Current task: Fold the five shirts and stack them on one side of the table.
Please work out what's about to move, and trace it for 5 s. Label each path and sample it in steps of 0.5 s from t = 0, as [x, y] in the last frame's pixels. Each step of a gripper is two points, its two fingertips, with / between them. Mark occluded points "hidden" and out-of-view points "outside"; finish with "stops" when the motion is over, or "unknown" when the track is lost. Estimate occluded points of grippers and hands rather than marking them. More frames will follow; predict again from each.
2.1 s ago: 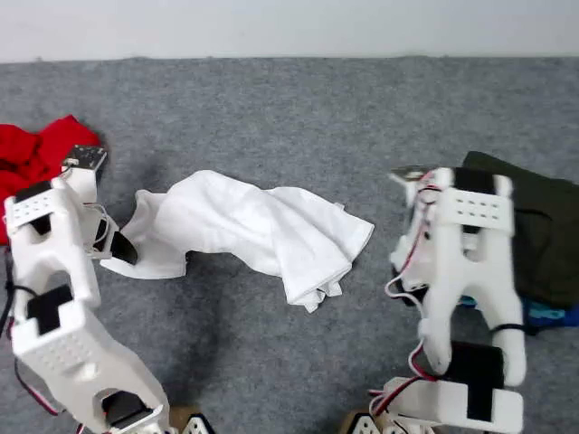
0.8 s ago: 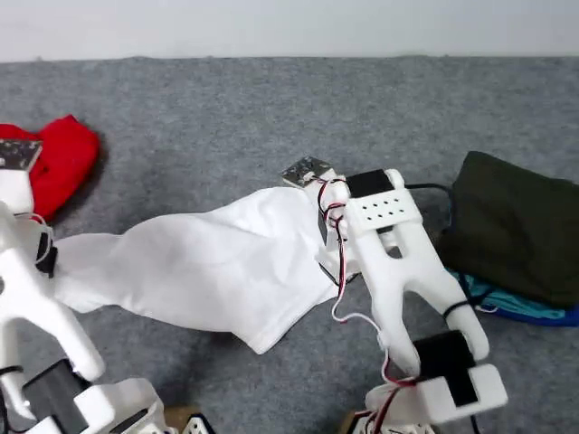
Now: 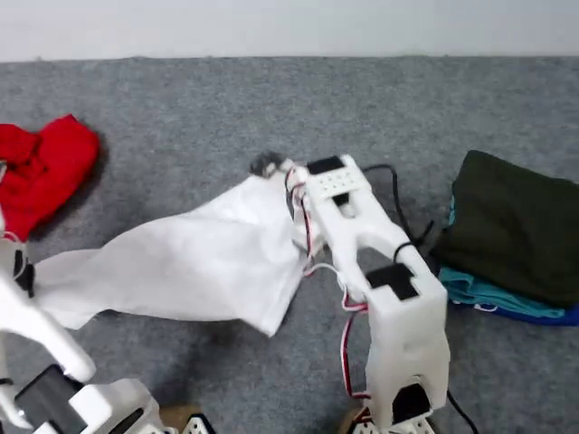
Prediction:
white printed T-shirt: [190, 264] [188, 253] [187, 252] [186, 239] [187, 238] [187, 237] [187, 236] [187, 236] [189, 231] [206, 216] [206, 178]
left gripper: [34, 297]/[28, 297] [24, 304]/[18, 304] [24, 304]/[18, 304] [24, 304]/[18, 304] [24, 304]/[18, 304] [24, 304]/[18, 304] [24, 304]/[18, 304] [24, 304]/[18, 304] [28, 295]/[22, 295] [71, 256]/[64, 256] [47, 139]/[38, 138]
right gripper: [308, 255]/[303, 249] [308, 181]/[303, 175] [289, 219]/[276, 203] [250, 213]/[244, 207] [248, 228]/[239, 217] [247, 242]/[234, 227] [245, 263]/[232, 249] [243, 288]/[232, 278] [250, 293]/[242, 286] [287, 234]/[281, 228] [349, 167]/[344, 160]

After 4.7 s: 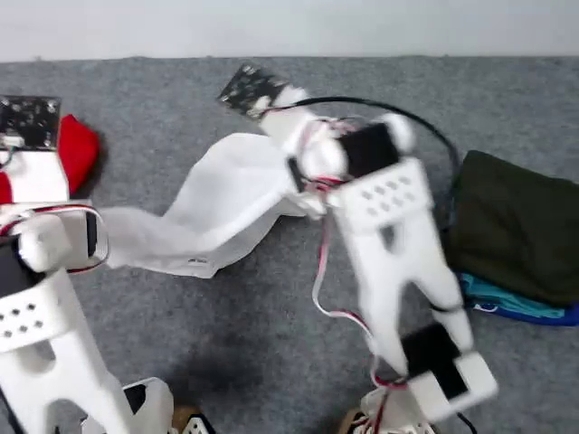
white printed T-shirt: [217, 208] [199, 158] [209, 184] [218, 210] [226, 227] [223, 208] [233, 242] [239, 257] stops
left gripper: [98, 237]/[90, 237] [13, 74]/[4, 72] [49, 87]/[40, 85] [85, 100]/[77, 98] [117, 109]/[110, 107] [132, 101]/[125, 99] [150, 206]/[143, 204] [152, 286]/[145, 283] [160, 317]/[148, 311] [169, 322]/[138, 306] [163, 306]/[125, 293]
right gripper: [306, 201]/[300, 194] [378, 145]/[373, 137] [381, 154]/[376, 147] [385, 164]/[380, 157] [384, 165]/[379, 157] [367, 128]/[364, 121] [369, 175]/[365, 168] [380, 226]/[375, 219] [385, 240]/[380, 232] [390, 246]/[384, 234] [391, 243]/[385, 227]

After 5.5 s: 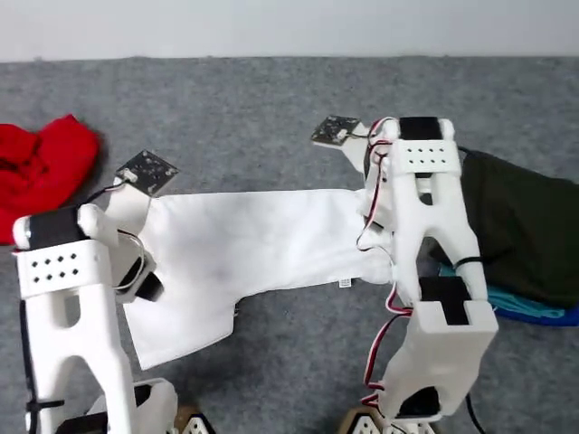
left gripper: [156, 299]/[118, 285] [121, 293]/[93, 285] [86, 286]/[67, 285] [65, 281]/[52, 285] [64, 281]/[52, 285] [64, 281]/[51, 285] outside outside outside outside outside
right gripper: [382, 237]/[377, 221] [379, 249]/[374, 234] [376, 262]/[371, 247] [375, 255]/[371, 242] [376, 272]/[371, 260] [377, 263]/[372, 251] [312, 288]/[307, 272] [230, 323]/[225, 303] [164, 350]/[159, 327] [160, 344]/[155, 328] [155, 339]/[152, 329]

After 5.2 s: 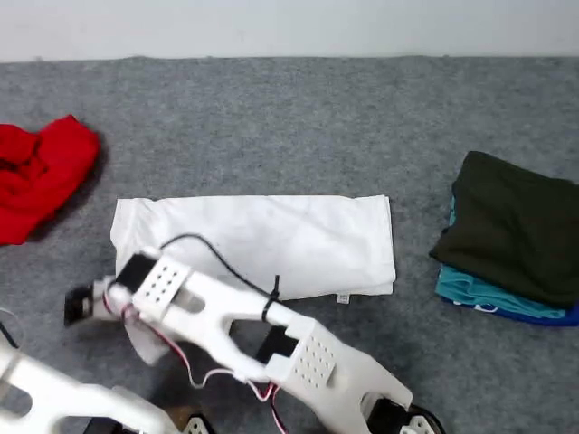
white printed T-shirt: [242, 260] [247, 254] [252, 247] [253, 244] stops
right gripper: [154, 336]/[150, 329] [168, 289]/[164, 282] [182, 241]/[178, 234] [190, 241]/[184, 229] [199, 250]/[191, 235] [217, 230]/[208, 215] [302, 226]/[286, 210] [355, 242]/[342, 226] [365, 244]/[346, 234] [376, 246]/[351, 242] [372, 248]/[356, 245]

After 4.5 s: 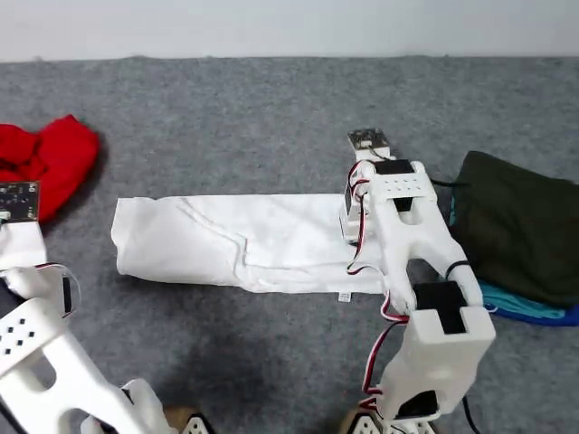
white printed T-shirt: [254, 242] [254, 242] [255, 244] [263, 245] [259, 245] [227, 244] [208, 240] stops
left gripper: [67, 302]/[56, 306] [67, 302]/[56, 306] [67, 302]/[56, 306] [67, 302]/[56, 306] [67, 302]/[56, 306] [67, 302]/[56, 306] [67, 302]/[56, 306] [77, 298]/[66, 301] [51, 304]/[40, 307] outside outside
right gripper: [376, 246]/[351, 242] [372, 248]/[356, 245] [373, 252]/[365, 249] [377, 243]/[369, 239] [326, 230]/[320, 224] [236, 242]/[231, 235] [180, 234]/[175, 228] [163, 234]/[154, 222] [220, 216]/[210, 203] [173, 267]/[166, 254] [189, 247]/[181, 234]

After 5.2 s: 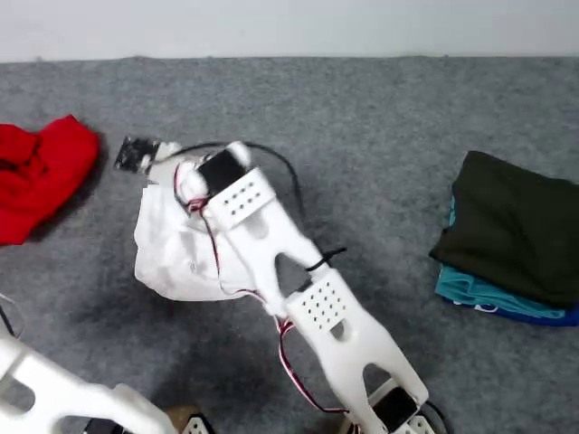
white printed T-shirt: [205, 242] [205, 243] [205, 243] [205, 244] [205, 244] [205, 244] [205, 244] [205, 244] [207, 246] [254, 231] [280, 214]
left gripper: outside outside outside outside outside outside [43, 354]/[33, 360] [54, 360]/[43, 365] stops
right gripper: [204, 230]/[195, 217] [184, 258]/[176, 245] [163, 286]/[157, 273] [165, 266]/[158, 253] [208, 217]/[198, 205] [270, 241]/[252, 235] [278, 264]/[259, 257] [238, 283]/[222, 277] [242, 288]/[232, 280] [309, 242]/[303, 233] [340, 208]/[335, 199]

